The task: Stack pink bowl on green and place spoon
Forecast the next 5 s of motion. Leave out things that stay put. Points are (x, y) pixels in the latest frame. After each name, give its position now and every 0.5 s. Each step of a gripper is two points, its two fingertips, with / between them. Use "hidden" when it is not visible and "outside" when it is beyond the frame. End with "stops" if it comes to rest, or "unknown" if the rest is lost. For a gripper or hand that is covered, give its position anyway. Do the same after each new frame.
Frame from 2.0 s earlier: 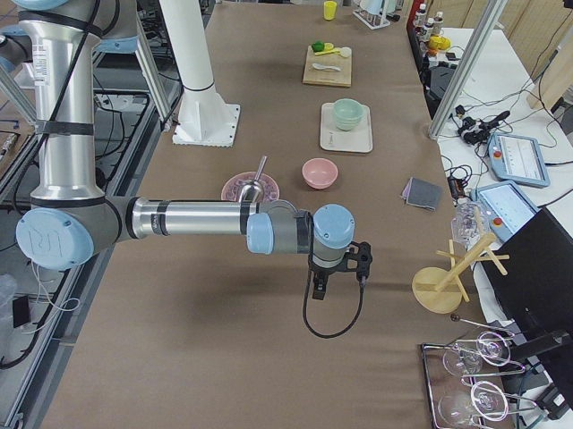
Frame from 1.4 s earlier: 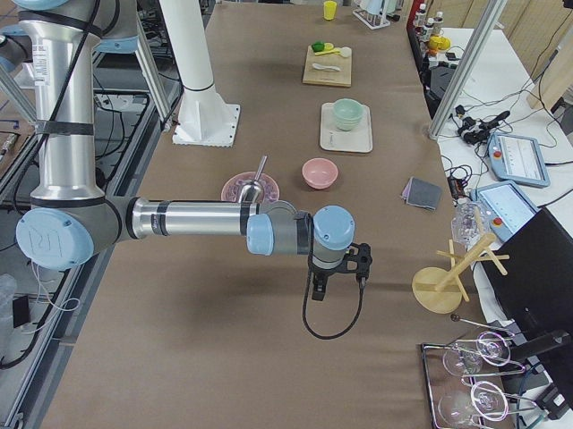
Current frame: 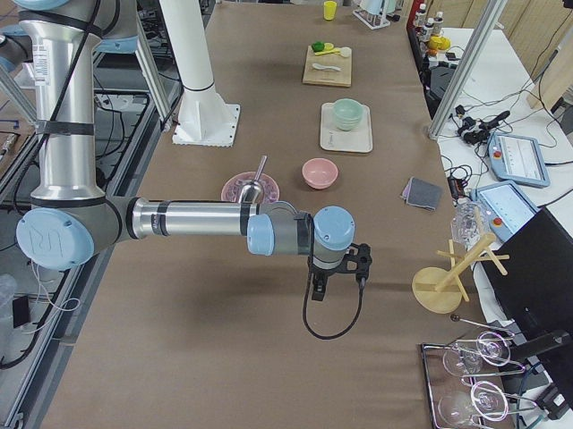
robot's left gripper: outside/(325, 2) outside/(325, 2) outside/(325, 2) outside/(325, 2) outside/(325, 2) outside/(326, 2) (335, 0)/(333, 4) outside/(338, 4) outside/(340, 5) (346, 8)/(344, 13) (347, 20)/(345, 25)
robot's right gripper: (321, 261)/(317, 292) (321, 261)/(317, 292) (321, 260)/(318, 291) (321, 261)/(317, 292) (321, 261)/(317, 292) (327, 254)/(325, 285) (345, 228)/(348, 258) (357, 194)/(361, 221) (357, 169)/(362, 194) (349, 163)/(351, 185) (336, 164)/(337, 185)

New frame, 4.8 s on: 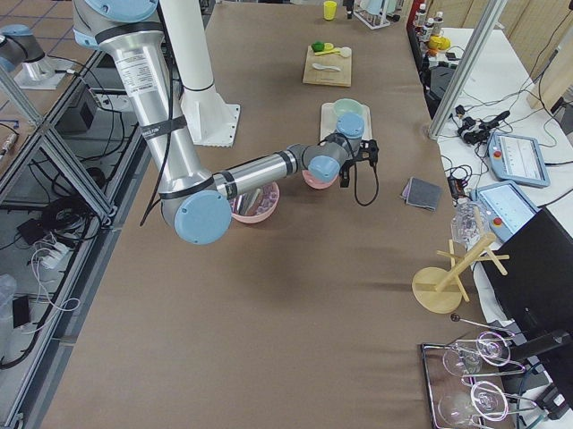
small pink bowl: (320, 173) hidden hidden hidden (335, 162) (338, 156) (343, 148) stops
robot's left gripper: (347, 16)/(345, 21) (347, 23)/(346, 28) (347, 24)/(346, 29) (347, 31)/(346, 36) (346, 44)/(345, 50) (342, 53)/(342, 61) (336, 59)/(335, 67) (329, 65)/(328, 71) (326, 69)/(325, 74) stops
robot's right gripper: (342, 163)/(343, 184) (329, 167)/(330, 188) (323, 178)/(324, 189) (324, 181)/(324, 182) (334, 171)/(334, 172) (340, 162)/(340, 163) (345, 152)/(345, 153) stops

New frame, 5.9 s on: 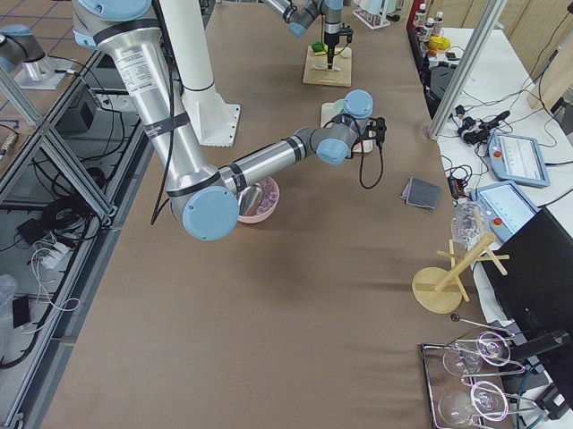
small pink bowl: (346, 145) (346, 145) (346, 145) (346, 144) (347, 139) (348, 134) (350, 126) (353, 115) (356, 105) (359, 97) (355, 99)
robot's right gripper: (347, 150)/(347, 151) (348, 149)/(348, 150) (347, 149)/(347, 150) (347, 151)/(347, 151) (349, 145)/(348, 146) (350, 139)/(350, 140) (350, 133)/(350, 134) (349, 122)/(349, 123) (353, 113)/(353, 114) (358, 105)/(358, 106) (353, 104)/(353, 105)

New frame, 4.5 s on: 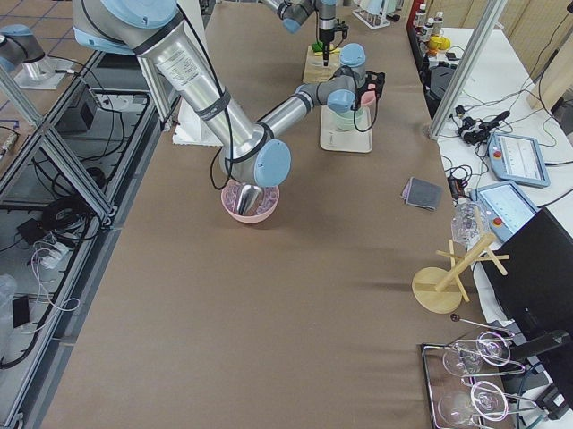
small pink bowl: (359, 97) (355, 99) (352, 101) (349, 103) (348, 105) (348, 107) hidden hidden hidden hidden hidden
white spoon: (324, 63) (324, 63) (324, 63) (324, 63) (324, 63) (324, 63) (328, 69) (333, 75) (344, 83) (358, 90) (361, 103)
robot's left gripper: (323, 66)/(323, 68) (323, 66)/(323, 68) (323, 67)/(323, 68) (323, 67)/(322, 68) (323, 67)/(322, 68) (323, 67)/(322, 68) (325, 67)/(325, 68) (338, 74)/(338, 75) (348, 91)/(348, 92) (354, 95)/(354, 96) (354, 92)/(355, 95)
robot's right gripper: (358, 105)/(358, 106) (353, 104)/(353, 105) (350, 109)/(349, 110) (346, 111)/(346, 112) (345, 112)/(345, 113) (345, 109)/(342, 117) (350, 102)/(343, 120) (354, 110)/(347, 129) (353, 118)/(346, 137) (351, 123)/(344, 142) (351, 124)/(344, 144)

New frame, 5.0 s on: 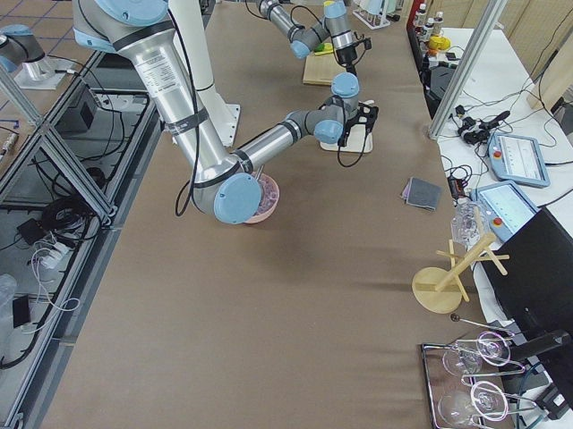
robot's left gripper: (354, 92)/(355, 95) (351, 83)/(353, 87) (354, 50)/(353, 59) (352, 15)/(350, 24) (342, 6)/(340, 15) (333, 5)/(333, 14) outside/(332, 4) stops
robot's right gripper: (351, 124)/(345, 144) (362, 135)/(355, 156) (369, 171)/(368, 191) (352, 222)/(357, 246) (325, 249)/(326, 278) (319, 255)/(318, 285) (322, 255)/(321, 285) (324, 253)/(324, 283) stops

